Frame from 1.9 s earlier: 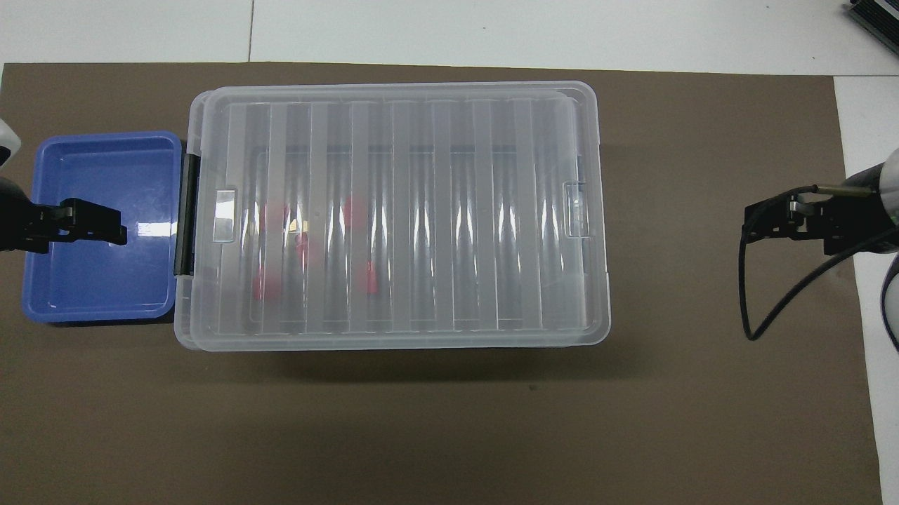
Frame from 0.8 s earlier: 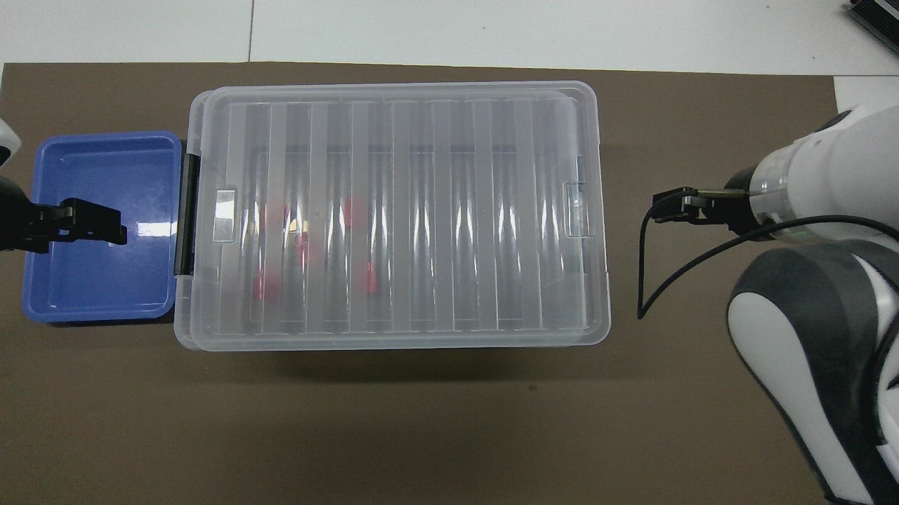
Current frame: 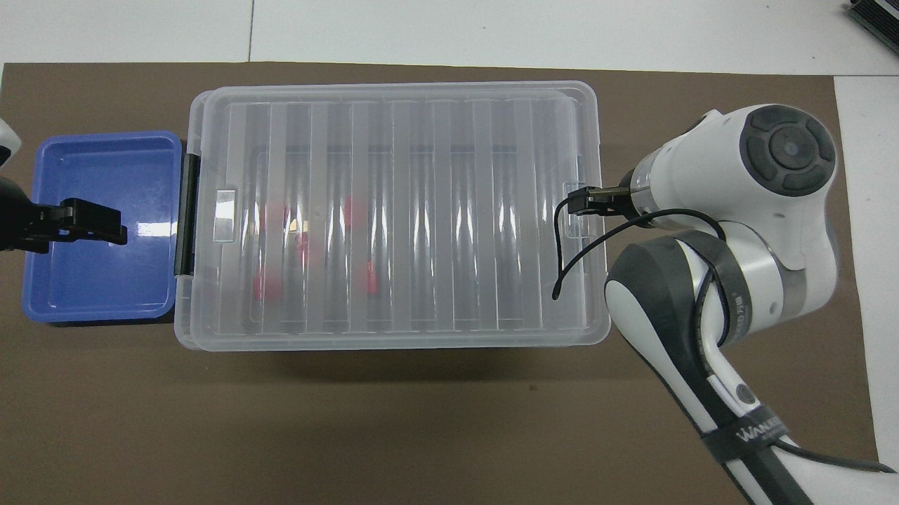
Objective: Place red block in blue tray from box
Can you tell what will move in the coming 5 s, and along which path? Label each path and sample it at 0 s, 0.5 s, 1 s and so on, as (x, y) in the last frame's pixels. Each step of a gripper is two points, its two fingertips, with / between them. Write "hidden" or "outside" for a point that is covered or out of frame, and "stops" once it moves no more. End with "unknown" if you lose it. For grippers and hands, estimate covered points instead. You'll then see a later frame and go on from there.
clear plastic box lid: (399, 215) (400, 215) (422, 216) (475, 216) (506, 216) (531, 216) (542, 216) stops
robot's right gripper: (641, 208)/(582, 207) (646, 222)/(587, 223) (664, 228)/(605, 235) (713, 223)/(657, 241) (751, 216)/(700, 243) (772, 215)/(723, 245) (778, 216)/(728, 245) (800, 230)/(735, 241) (805, 228)/(733, 223) (832, 216)/(755, 205) (828, 219)/(752, 204)

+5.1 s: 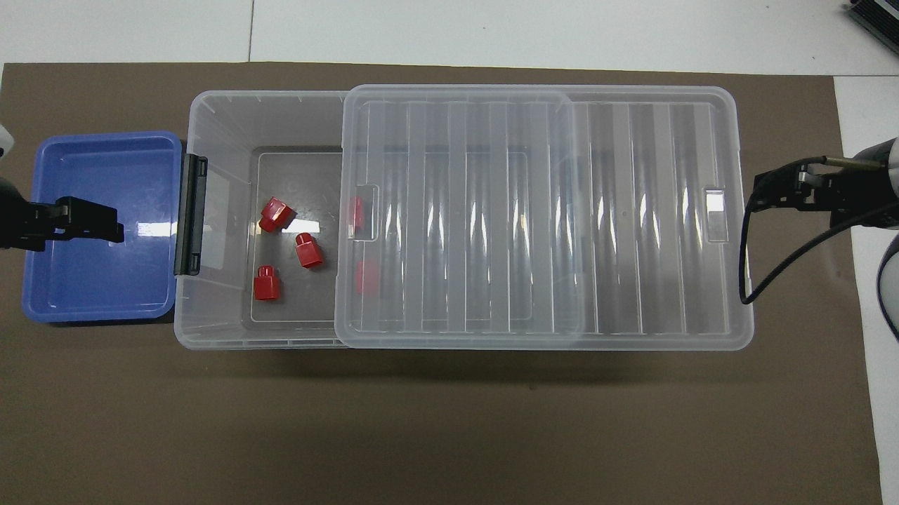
robot's left gripper: (113, 232)/(40, 241) (113, 232)/(40, 241) (113, 232)/(40, 241) (113, 232)/(40, 241) (113, 232)/(40, 241) (113, 232)/(39, 241) (113, 232)/(39, 241) (115, 217)/(41, 231) (218, 189)/(152, 212) (302, 191)/(247, 211) (319, 233)/(270, 249)

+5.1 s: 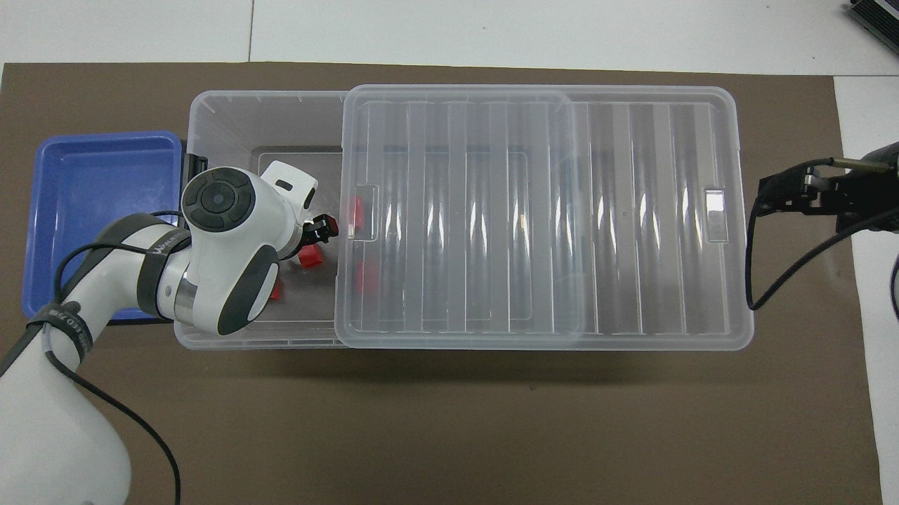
clear plastic box lid: (542, 216) (542, 216) (542, 216) (542, 216) (542, 216) (542, 216) (542, 216) (542, 216) (542, 216) (499, 216) (465, 216)
red block: (309, 250) (309, 250) (309, 250) (309, 250) (298, 241) (234, 222) (109, 211) (68, 217) (88, 228) (108, 230) (123, 235)
robot's left gripper: (321, 237)/(274, 254) (329, 242)/(282, 258) (329, 243)/(287, 257) (318, 248)/(299, 254) (309, 240)/(291, 246) (254, 218)/(232, 224) (130, 210)/(105, 210) (75, 219)/(52, 218) (100, 233)/(79, 233) (117, 234)/(98, 234) (132, 237)/(113, 237)
robot's right gripper: (834, 223)/(757, 208) (834, 223)/(757, 208) (834, 223)/(757, 208) (834, 223)/(757, 208) (834, 223)/(757, 208) (808, 219)/(761, 210) (776, 209)/(775, 209) (772, 194)/(772, 193) (747, 189)/(746, 189) (705, 192)/(705, 192) (668, 199)/(668, 199)

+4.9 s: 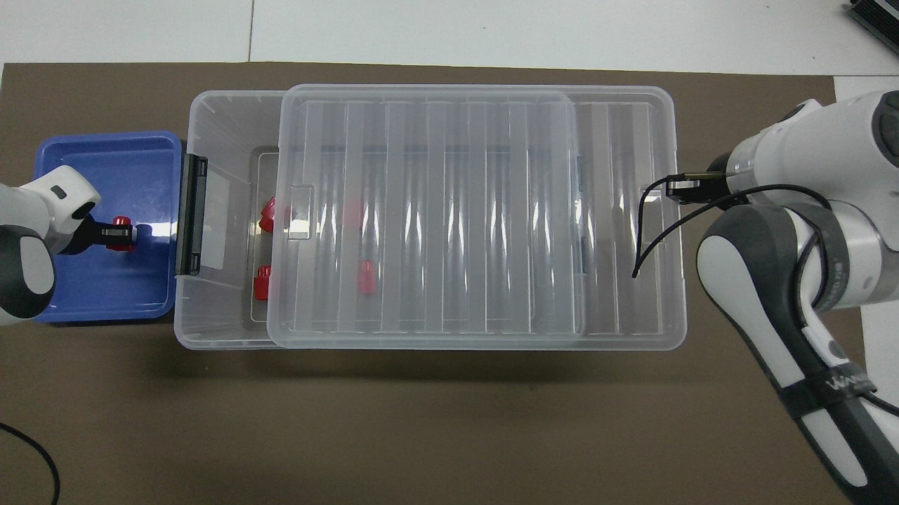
clear plastic box lid: (478, 216) (435, 216) (408, 216) (391, 216) stops
robot's left gripper: (131, 237)/(112, 237) (136, 239)/(117, 239) (136, 238)/(118, 238) (137, 237)/(114, 237) (133, 229)/(81, 229) (65, 222)/(1, 222) (61, 221)/outside (57, 238)/outside (83, 242)/(12, 230) (89, 242)/(17, 229) (91, 238)/(16, 233)
robot's right gripper: (679, 197)/(679, 197) (640, 204)/(640, 204) (613, 210)/(612, 210) (601, 213)/(600, 213) (598, 214)/(597, 214) (602, 212)/(601, 212) (690, 219)/(673, 218) (790, 217)/(721, 208) (820, 219)/(743, 206) (820, 233)/(743, 220) (822, 233)/(744, 224)

